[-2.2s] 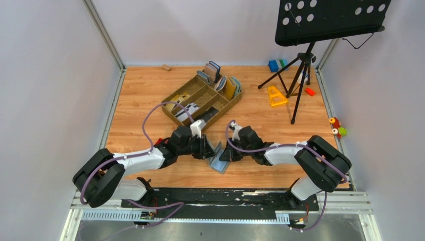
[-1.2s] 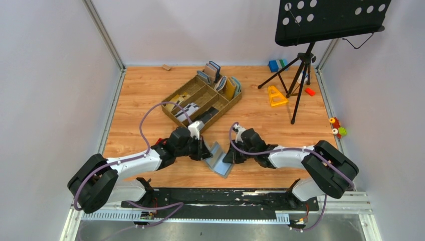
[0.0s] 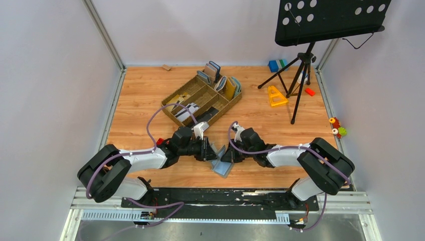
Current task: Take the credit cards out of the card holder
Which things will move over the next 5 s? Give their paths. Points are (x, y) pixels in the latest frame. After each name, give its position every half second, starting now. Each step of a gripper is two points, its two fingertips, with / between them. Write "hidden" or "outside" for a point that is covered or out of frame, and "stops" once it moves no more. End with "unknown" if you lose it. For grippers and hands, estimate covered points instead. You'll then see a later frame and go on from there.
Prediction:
grey-blue card holder: (220, 160) (220, 160) (220, 159) (220, 159) (219, 159) (220, 159) (220, 158) (220, 156) (220, 154) (222, 153) (223, 152)
gold credit card: hidden hidden hidden (224, 163) (224, 163) (224, 163) (224, 162) (224, 160) (225, 157) (227, 155) (229, 154)
robot's right gripper: (222, 160)/(222, 160) (223, 160)/(223, 160) (234, 161)/(235, 161) (231, 165)/(235, 165) (224, 164)/(224, 164) (223, 164)/(223, 164) (223, 164)/(223, 164) (226, 162)/(226, 162) (226, 161)/(227, 161) (225, 156)/(228, 157) (223, 153)/(223, 153)

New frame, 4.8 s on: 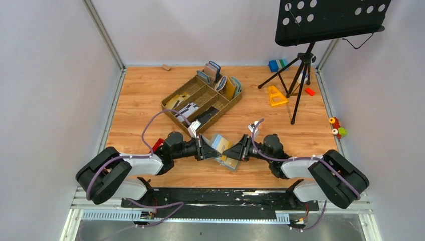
grey-blue card holder: (223, 152) (221, 151) (213, 149) (209, 154) (197, 158) (187, 158) (187, 156) (188, 156) (190, 156) (197, 156) (206, 149)
gold credit card: (229, 154) (229, 154) (230, 153) (230, 148) (210, 120) (184, 98) (176, 96) (174, 101) stops
gold credit card: hidden hidden (218, 154) (214, 158) (202, 162) (191, 160) (191, 158) (193, 159) (195, 159) (202, 159) (212, 153)
robot's left gripper: (221, 155)/(221, 155) (219, 155)/(220, 155) (210, 150)/(211, 150) (204, 155)/(204, 155) (190, 160)/(190, 159) (176, 160)/(176, 160) (180, 159)/(180, 159) (181, 159)/(181, 159) (183, 158)/(183, 158) (190, 158)/(191, 158) (200, 152)/(200, 152)
robot's right gripper: (223, 153)/(224, 154) (223, 154)/(223, 154) (229, 157)/(229, 157) (230, 152)/(230, 152) (214, 124)/(214, 124) (182, 100)/(182, 100) (176, 98)/(176, 98) (172, 101)/(174, 102) (178, 105)/(190, 108) (209, 127)/(223, 124) (224, 153)/(235, 147)

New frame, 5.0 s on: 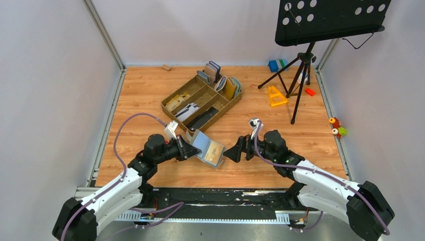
grey-blue card holder: (207, 148) (210, 139) (212, 140) (216, 143) (218, 147) (215, 149) (213, 151) (213, 152) (214, 153) (215, 154) (217, 154)
gold credit card: (213, 152) (218, 143) (221, 144) (224, 146) (225, 149) (222, 151) (221, 152) stops
robot's left gripper: (201, 151)/(201, 151) (204, 140)/(204, 140) (206, 143)/(206, 143) (196, 145)/(204, 143) (203, 146)/(207, 147) (213, 152)/(215, 152) (217, 152)/(217, 152) stops
robot's right gripper: (224, 154)/(234, 148) (221, 151)/(229, 149) (221, 147)/(222, 147) (225, 150)/(225, 150) (227, 153)/(227, 153) (223, 155)/(223, 155) (221, 157)/(221, 157) (223, 157)/(223, 157) (223, 157)/(224, 156) (226, 155)/(226, 155) (228, 155)/(228, 155)

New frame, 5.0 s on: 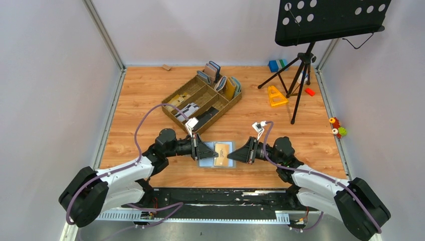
grey-blue card holder: (216, 154) (217, 154) (216, 153) (216, 154) (218, 154) (223, 153) (228, 157) (230, 156) stops
gold credit card: (222, 155) (222, 154) (222, 153) (222, 153) (221, 153) (216, 151) (208, 149) (193, 121) hidden hidden hidden
robot's left gripper: (217, 154)/(217, 154) (218, 153)/(218, 153) (219, 152)/(219, 152) (219, 153)/(219, 153) (217, 153)/(217, 153) (213, 152)/(213, 152) (206, 149)/(206, 149) (191, 122)/(191, 122) (178, 102)/(178, 102) (177, 97)/(177, 97) (175, 97)/(176, 99)
robot's right gripper: (228, 155)/(228, 155) (228, 157)/(229, 156) (227, 156)/(227, 156) (227, 156)/(227, 156) (228, 156)/(228, 156) (232, 156)/(232, 156) (237, 160)/(238, 160) (239, 159)/(239, 159) stops

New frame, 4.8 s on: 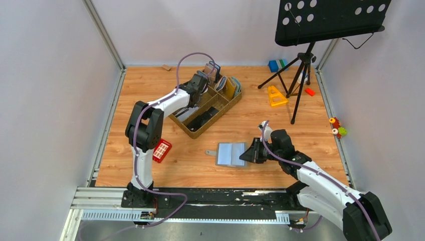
grey-blue card holder: (232, 154) (232, 154) (231, 152) (229, 145) (227, 140) (225, 139) (224, 142) (224, 144) (225, 146) (227, 146) (230, 146)
robot's left gripper: (175, 99)/(175, 99) (175, 97)/(180, 103) (172, 108)/(190, 114) (190, 137)/(202, 139) (198, 139)/(204, 141) (202, 143)/(205, 145) (208, 143)/(208, 143) (214, 143)/(214, 143) (219, 144)/(219, 144) (225, 145)/(225, 145) (225, 147)/(225, 147)
robot's right gripper: (240, 157)/(241, 157) (241, 158)/(242, 158) (240, 155)/(240, 155) (238, 149)/(238, 149) (236, 143)/(236, 143) (235, 144)/(235, 144) (234, 147)/(234, 146) (232, 150)/(232, 150) (230, 149)/(230, 149) (229, 149)/(229, 149) (231, 151)/(232, 151)

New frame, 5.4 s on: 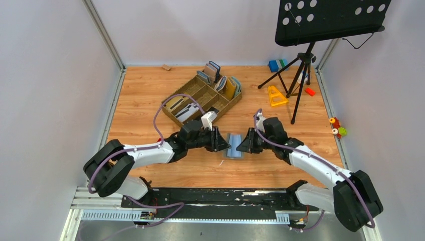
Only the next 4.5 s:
grey-blue card holder: (233, 146) (232, 147) (230, 150) (229, 150) (228, 150) (225, 149) stops
robot's left gripper: (227, 145)/(231, 146) (204, 142)/(219, 144) (186, 138)/(202, 140) (180, 139)/(196, 140) (180, 139)/(196, 140) (180, 139)/(196, 140) (176, 131)/(193, 134) (151, 120)/(172, 121) (138, 126)/(157, 124) (142, 120)/(161, 120)
robot's right gripper: (237, 149)/(238, 149) (243, 142)/(244, 142) (226, 145)/(238, 141) (229, 144)/(238, 142) (222, 150)/(228, 149) (215, 150)/(221, 149) (224, 129)/(236, 124) (275, 115)/(295, 118) (277, 122)/(296, 124) (281, 119)/(300, 121)

